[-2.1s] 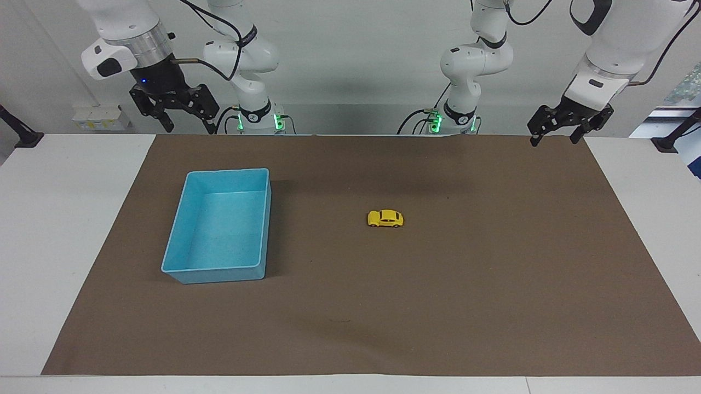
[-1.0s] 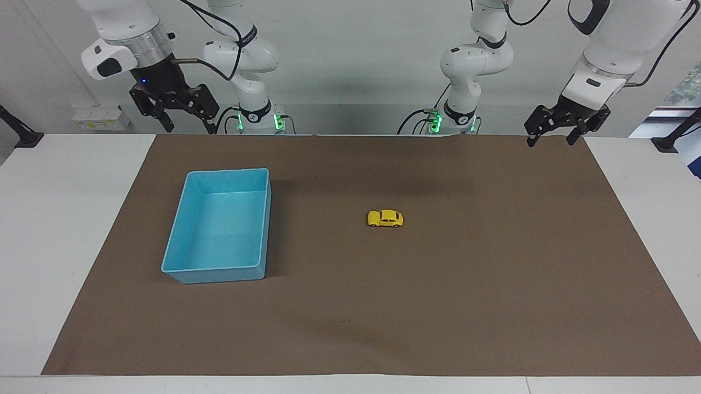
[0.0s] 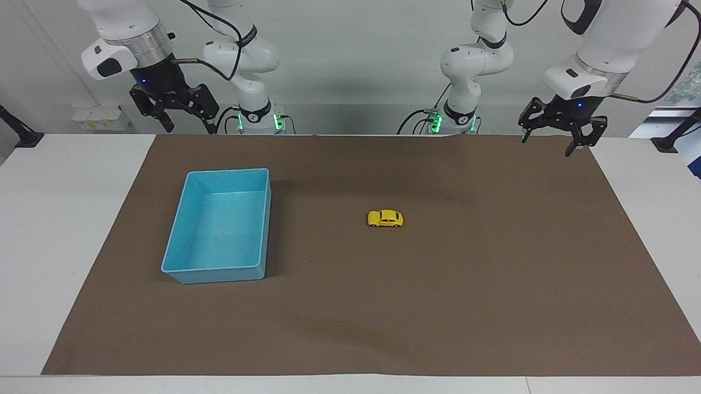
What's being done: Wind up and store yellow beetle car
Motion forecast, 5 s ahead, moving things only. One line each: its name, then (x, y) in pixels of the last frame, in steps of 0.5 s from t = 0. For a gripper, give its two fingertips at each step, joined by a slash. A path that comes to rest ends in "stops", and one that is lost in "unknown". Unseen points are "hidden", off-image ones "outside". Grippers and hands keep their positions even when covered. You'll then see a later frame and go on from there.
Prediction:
yellow beetle toy car: (386, 219) (386, 219) (386, 219) (386, 219) (386, 219) (386, 219) (386, 219) (386, 220) (392, 222) (406, 224) (425, 228)
robot's left gripper: (526, 141)/(567, 153) (525, 140)/(558, 162) (506, 145)/(533, 170) (494, 162)/(517, 187) (459, 182)/(476, 207) (417, 201)/(428, 226) (389, 204)/(396, 228) (385, 208)/(392, 230) (387, 215)/(391, 226) (404, 217)/(407, 228) (428, 222)/(432, 233)

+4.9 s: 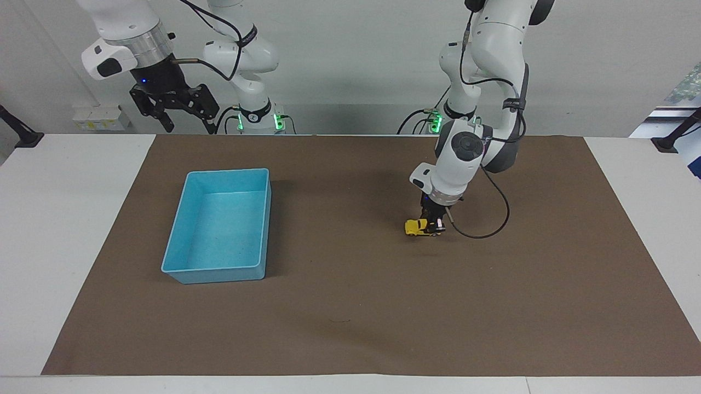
yellow beetle toy car: (423, 228) (436, 231) (383, 229) (298, 224) (287, 224) stops
robot's left gripper: (424, 221)/(428, 232) (440, 223)/(447, 241) (458, 220)/(482, 242) (506, 220)/(541, 228) (540, 177)/(577, 175) (545, 147)/(585, 146) stops
robot's right gripper: (172, 129)/(211, 131) (172, 129)/(211, 131) (172, 129)/(211, 131) (172, 129)/(211, 131) (172, 129)/(211, 131) (172, 129)/(211, 131) (170, 127)/(209, 129) (180, 126)/(222, 116) (210, 144)/(241, 122) (236, 177)/(253, 150) (260, 212)/(272, 185)

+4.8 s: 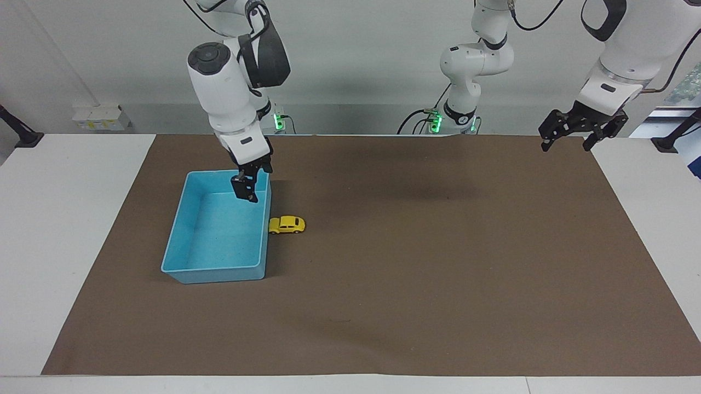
yellow beetle toy car: (287, 224) (287, 224) (287, 224) (287, 224) (289, 224) (296, 222) (275, 207) (239, 205) (228, 214) (231, 222) (233, 224)
robot's right gripper: (254, 200)/(268, 173) (267, 221)/(277, 195) (278, 224)/(286, 199) (282, 233)/(288, 209) (284, 230)/(288, 216) (297, 226)/(300, 214) (274, 211)/(278, 198) (231, 209)/(234, 195) (227, 218)/(228, 205) (231, 227)/(232, 215) (229, 232)/(233, 211)

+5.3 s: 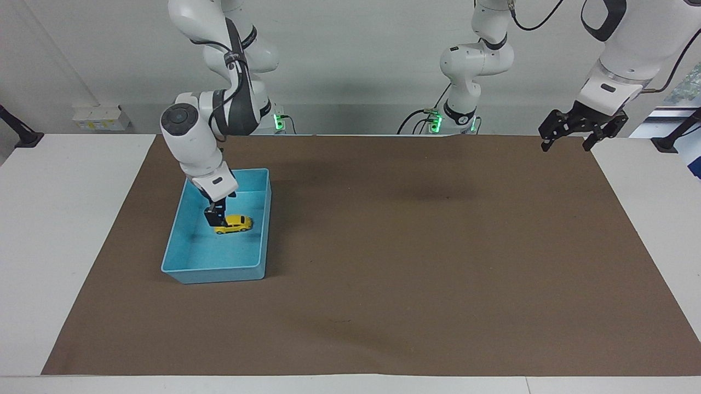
robot's right gripper: (223, 224)/(231, 197) (191, 195)/(213, 170) (172, 164)/(206, 146) (192, 156)/(230, 145) (189, 143)/(228, 134) (188, 141)/(228, 135) (182, 138)/(221, 132) (177, 140)/(217, 135) (187, 138)/(228, 133) (183, 137)/(223, 132) (178, 137)/(219, 133)

